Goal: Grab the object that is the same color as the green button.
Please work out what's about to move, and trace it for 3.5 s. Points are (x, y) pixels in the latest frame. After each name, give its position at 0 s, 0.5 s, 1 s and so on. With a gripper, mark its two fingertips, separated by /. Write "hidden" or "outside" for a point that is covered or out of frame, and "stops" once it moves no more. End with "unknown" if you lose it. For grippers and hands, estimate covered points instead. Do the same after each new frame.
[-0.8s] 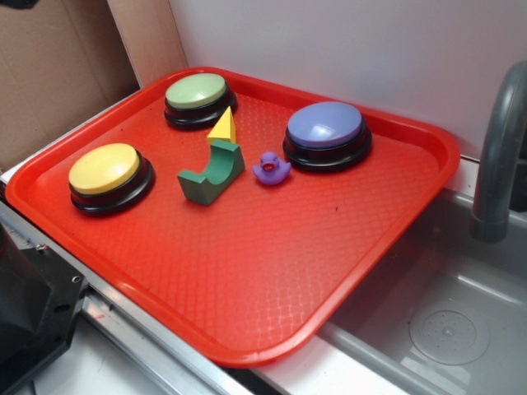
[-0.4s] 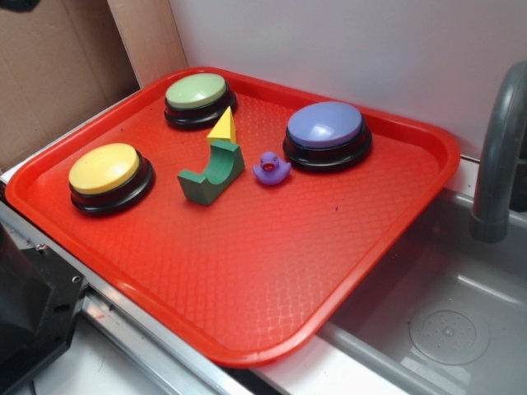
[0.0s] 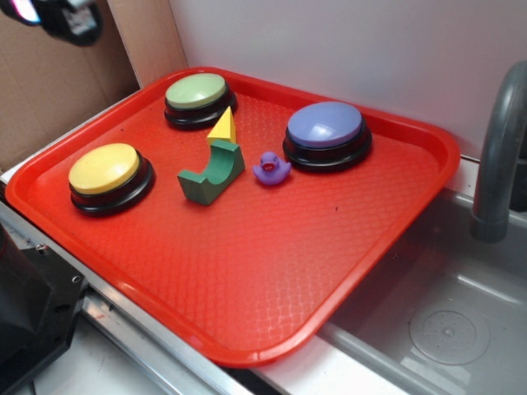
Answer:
green arch block: (212, 174) (212, 174) (212, 174) (212, 174) (212, 174) (212, 164) (194, 128) (151, 50)
robot's right gripper: (45, 27)/(87, 40) (131, 83)/(178, 99) (168, 134)/(214, 149) (187, 166)/(232, 183) (185, 188)/(228, 206) (188, 191)/(221, 205) (182, 144)/(215, 159) (133, 71)/(165, 84)

